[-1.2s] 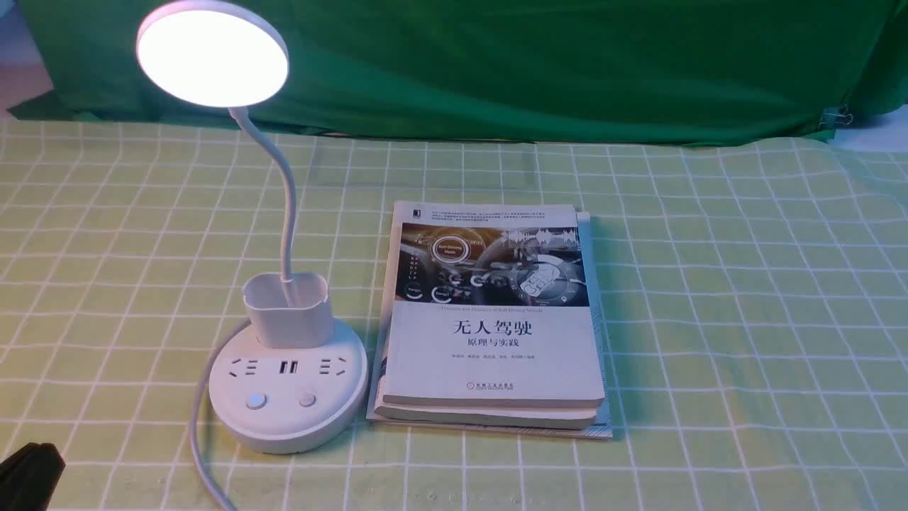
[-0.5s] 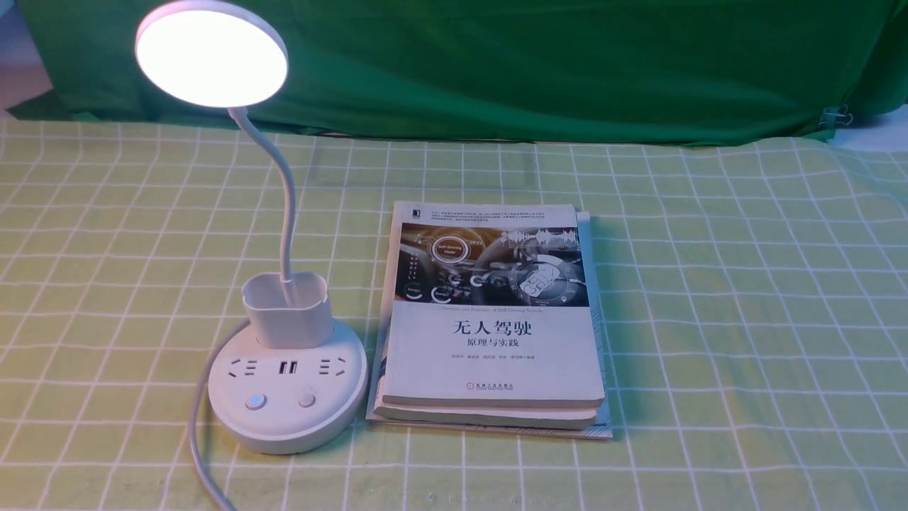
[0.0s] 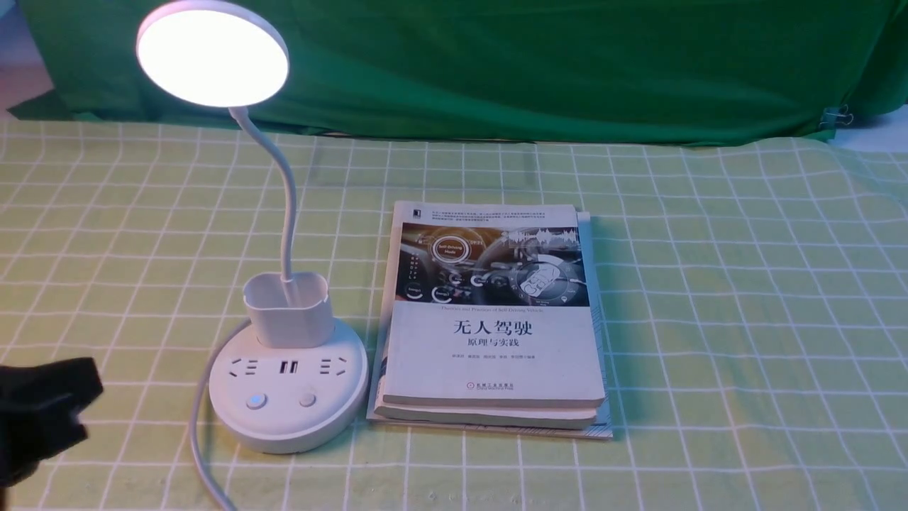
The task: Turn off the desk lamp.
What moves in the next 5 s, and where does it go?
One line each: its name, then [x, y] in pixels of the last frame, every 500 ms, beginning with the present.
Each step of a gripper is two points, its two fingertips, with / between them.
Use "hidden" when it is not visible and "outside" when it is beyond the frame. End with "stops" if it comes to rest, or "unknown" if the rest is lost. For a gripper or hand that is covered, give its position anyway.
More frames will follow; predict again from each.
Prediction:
robot's left gripper: [75, 378]/[76, 378] [257, 440]/[258, 440] [320, 426]/[320, 426] [321, 392]/[322, 392] [311, 393]/[312, 393] [306, 380]/[307, 380] [276, 394]/[277, 394] [149, 385]/[150, 385] [120, 417]/[120, 418] [8, 377]/[9, 377] [11, 450]/[12, 450]

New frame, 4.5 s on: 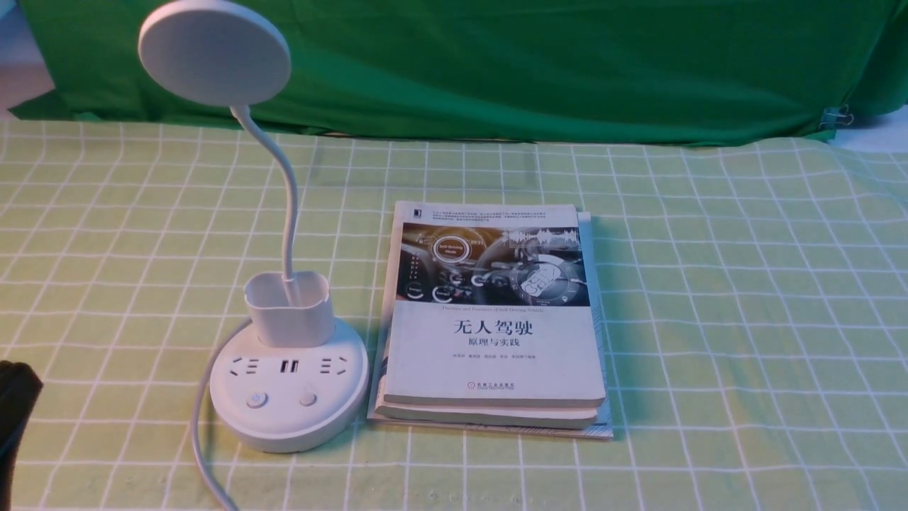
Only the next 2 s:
robot's left gripper: [8, 377]/[9, 377] [11, 450]/[12, 450] [17, 460]/[18, 460] stops

